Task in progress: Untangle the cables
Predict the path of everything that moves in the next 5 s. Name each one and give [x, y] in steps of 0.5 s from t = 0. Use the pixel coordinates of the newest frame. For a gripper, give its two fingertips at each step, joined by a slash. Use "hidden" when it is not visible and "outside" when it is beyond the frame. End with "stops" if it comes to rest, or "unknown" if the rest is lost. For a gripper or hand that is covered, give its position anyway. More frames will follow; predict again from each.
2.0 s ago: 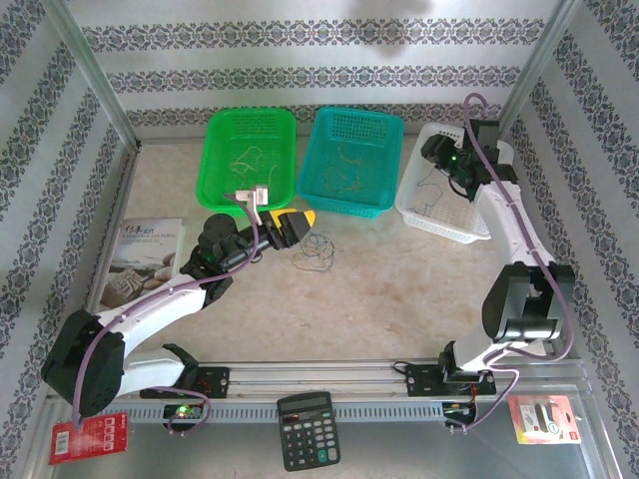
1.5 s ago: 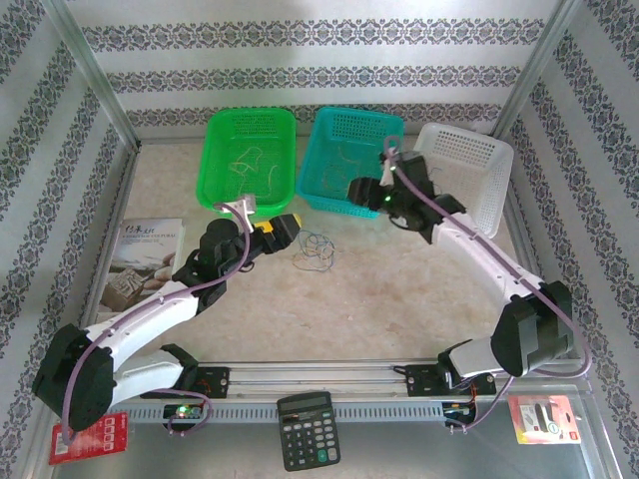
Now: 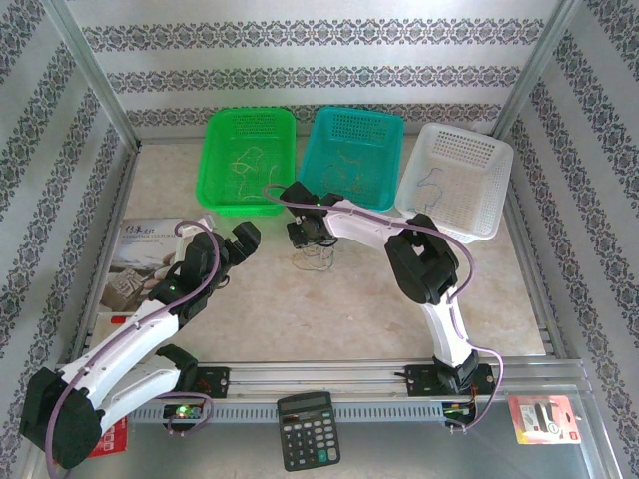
blue cable: [318, 249] [318, 251] [318, 254] [320, 252] [322, 249] [324, 249] [323, 247] [322, 230] [320, 194] [329, 170] [344, 149]
yellow-orange cable: [312, 259] [312, 261] [313, 263] [312, 265] [312, 267] [312, 269] [311, 271] [311, 269] [313, 261] [323, 270] [334, 279]
white cable: [315, 253] [315, 255] [315, 257] [315, 258] [315, 258] [316, 259] [316, 262] [314, 262] [310, 255] [317, 261] [322, 269]
white cable: [318, 257] [318, 258] [318, 260] [318, 262] [318, 264] [318, 264] [319, 267] [319, 271] [321, 273] [327, 277] [329, 277]
robot's left gripper: [226, 246]/[252, 228] [226, 248]/[251, 230] [249, 249]/[273, 234] [271, 243]/[293, 235] [287, 228]/[308, 229] [291, 225]/[311, 228] [302, 213]/[321, 220] [320, 220]/[328, 223] [322, 224]/[324, 224] [322, 228]/[323, 228] [321, 230]/[324, 231]
robot's right gripper: [300, 240]/[308, 238] [304, 245]/[305, 245] [306, 240]/[307, 240] [308, 215]/[308, 215] [309, 210]/[309, 210] [310, 193]/[311, 193] [310, 183]/[310, 183] [309, 159]/[310, 159] [327, 95]/[327, 95] [341, 59]/[342, 59] [362, 39]/[363, 39]

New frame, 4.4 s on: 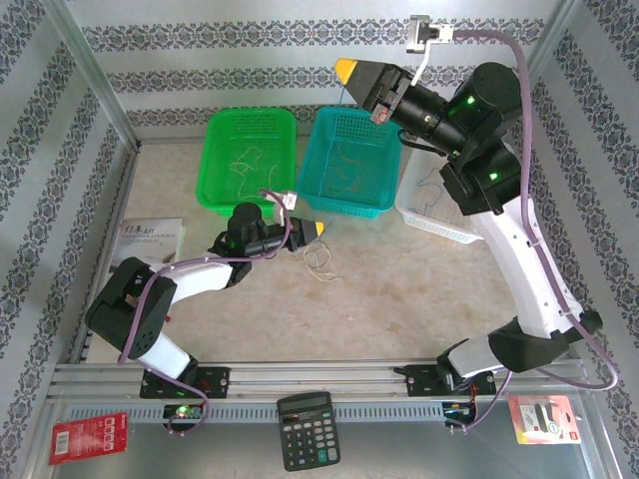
blue cable: [327, 174] [336, 156] [376, 122] [398, 146] [414, 168] [429, 191] [437, 201] [440, 204] stops
yellow-orange cable: [321, 268] [332, 278] [338, 280] stops
white cable: [316, 259] [321, 269] [326, 269] stops
robot's left gripper: [322, 226]/[323, 226] [323, 229]/[323, 229] [317, 238]/[324, 239] [314, 234]/[325, 236] [309, 229]/[323, 233] [305, 223]/[321, 228] [304, 222]/[320, 226] [299, 219]/[316, 224] [295, 223]/[314, 227] [278, 231]/[301, 229] [254, 221]/[279, 212]
robot's right gripper: [339, 65]/[339, 65] [355, 46]/[355, 46] [398, 13]/[398, 13] outside [490, 15]/[490, 15] [450, 116]/[451, 116] [450, 132]/[451, 132] [456, 145]/[474, 158] [413, 144]/[431, 154] [356, 229]/[375, 234] [338, 251]/[356, 254]

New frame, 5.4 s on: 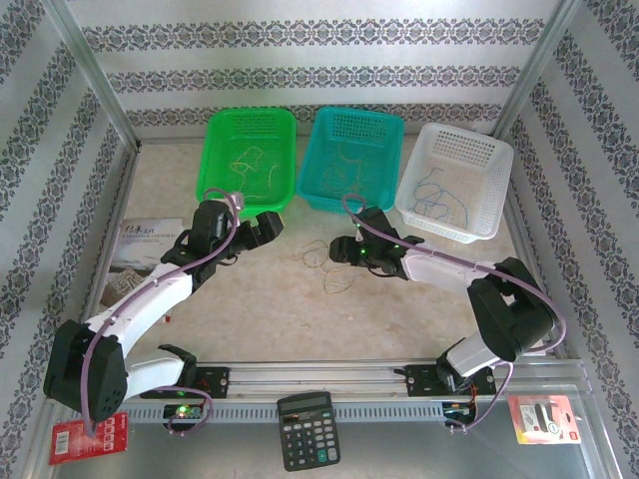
yellow-orange cable: [338, 280] [338, 280] [338, 280] [338, 280] [338, 280] [339, 282] [335, 272] [326, 255] [323, 253] [323, 256] [332, 230]
white cable: [326, 269] [326, 269] [326, 269] [326, 269] [326, 269] [326, 269] [326, 265] [323, 252] [320, 251] [321, 255] [330, 230]
robot's left gripper: [255, 232]/[280, 222] [246, 219]/[274, 208] [247, 214]/[274, 204] [251, 219]/[277, 208] [252, 221]/[278, 209] [253, 221]/[278, 210] [253, 222]/[279, 210] [268, 223]/[290, 216] [298, 238]/[318, 238] [320, 241]/[331, 244] [319, 256]/[322, 257]
robot's right gripper: [334, 251]/[352, 253] [337, 251]/[355, 254] [340, 252]/[355, 255] [340, 255]/[354, 257] [341, 260]/[353, 262] [344, 265]/[351, 266] [347, 254]/[347, 254] [335, 226]/[336, 226] [331, 230]/[332, 230] [330, 233]/[330, 233] [342, 209]/[342, 209]

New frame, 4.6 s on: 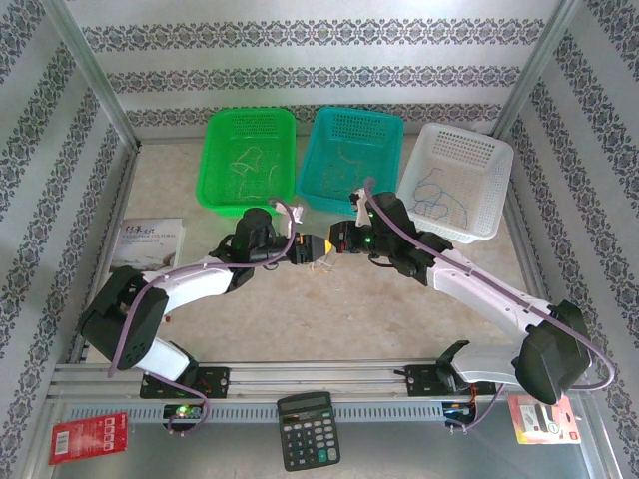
yellow-orange cable: [323, 256] [334, 224] [332, 222] [330, 221] [330, 221] [330, 221] [336, 213] [354, 192] [381, 161] [399, 139] [369, 159]
white cable: [321, 255] [332, 224] [330, 222] [327, 222] [326, 222] [325, 222] [326, 220] [330, 217] [309, 233] [285, 248] [280, 245]
robot's left gripper: [323, 243]/[331, 245] [318, 259]/[320, 259] [312, 254]/[322, 257] [305, 249]/[319, 253] [306, 242]/[321, 246] [308, 230]/[320, 232] [315, 232]/[315, 232] [297, 250]/[297, 250] [275, 267]/[276, 266] [272, 271]/[272, 271] [275, 263]/[275, 263]
robot's right gripper: [329, 233]/[330, 233] [345, 199]/[346, 199] [349, 182]/[350, 183] [343, 197]/[343, 197] [338, 203]/[339, 203] [343, 202]/[343, 202] [344, 199]/[344, 199] [374, 175]/[374, 175] [407, 136]/[408, 136] [427, 107]/[427, 108] [384, 126]/[384, 126]

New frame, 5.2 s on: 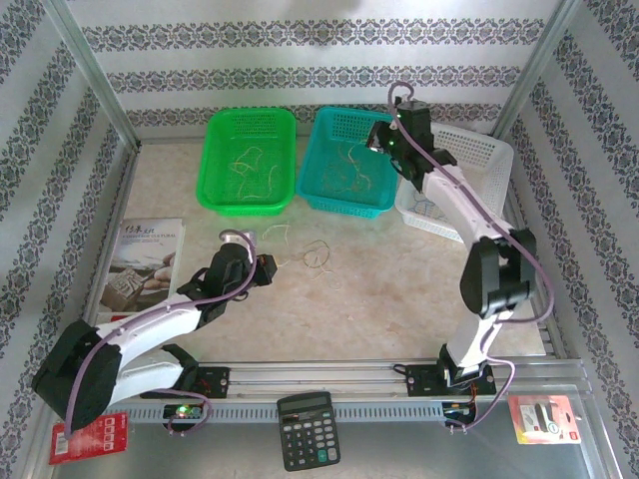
white cable: [278, 243] [286, 242] [302, 233] [316, 225] [319, 221] [318, 206] [291, 171] [257, 139] [234, 140] [261, 154] [263, 165]
robot's left gripper: [274, 260]/[274, 260] [277, 246]/[277, 246] [292, 212]/[292, 212] [306, 201]/[306, 201] [313, 190]/[313, 190] [310, 168]/[310, 168] [263, 97]/[263, 97] [231, 68]/[231, 68] [240, 79]/[240, 79] [236, 112]/[251, 102] [232, 124]/[254, 111]
robot's right gripper: [376, 130]/[377, 130] [353, 136]/[371, 140] [325, 184]/[347, 178] [313, 216]/[333, 199] [310, 207]/[316, 203] [312, 198]/[313, 198] [317, 224]/[327, 221] [323, 224]/[350, 217] [367, 212]/[402, 211] [381, 219]/[416, 226] [373, 225]/[405, 228]

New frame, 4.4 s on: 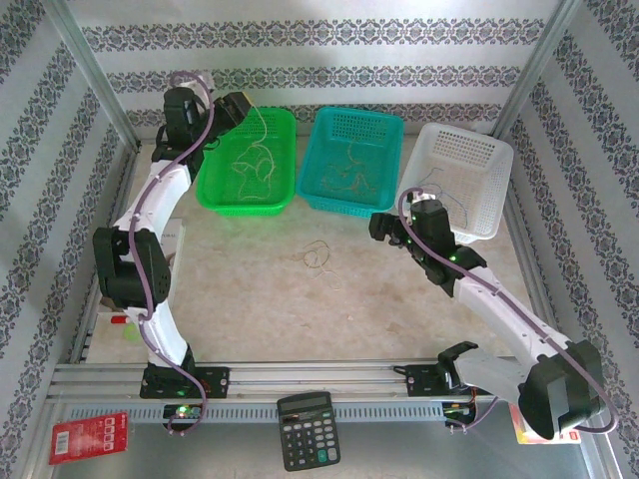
white cable: [261, 152] [262, 163] [264, 174] stops
white cable: [329, 277] [329, 277] [329, 277] [329, 277] [329, 277] [329, 277] [328, 275] [324, 262] [321, 247] [318, 244] [315, 244]
robot's left gripper: [240, 104]/[247, 99] [232, 123]/[255, 109] [232, 163]/[255, 151] [244, 228]/[269, 220] [252, 243]/[278, 233] [254, 242]/[280, 232] [255, 242]/[280, 232] [255, 242]/[281, 231] [273, 233]/[291, 221] [302, 226]/[312, 218] [310, 224]/[317, 218]
robot's right gripper: [378, 218]/[412, 223] [378, 222]/[411, 227] [352, 244]/[375, 244] [333, 255]/[361, 253] [327, 259]/[342, 258] [319, 263]/[330, 262] [319, 266]/[326, 264] [322, 258]/[323, 258] [327, 244]/[327, 244] [322, 240]/[323, 240] [318, 238]/[319, 238]

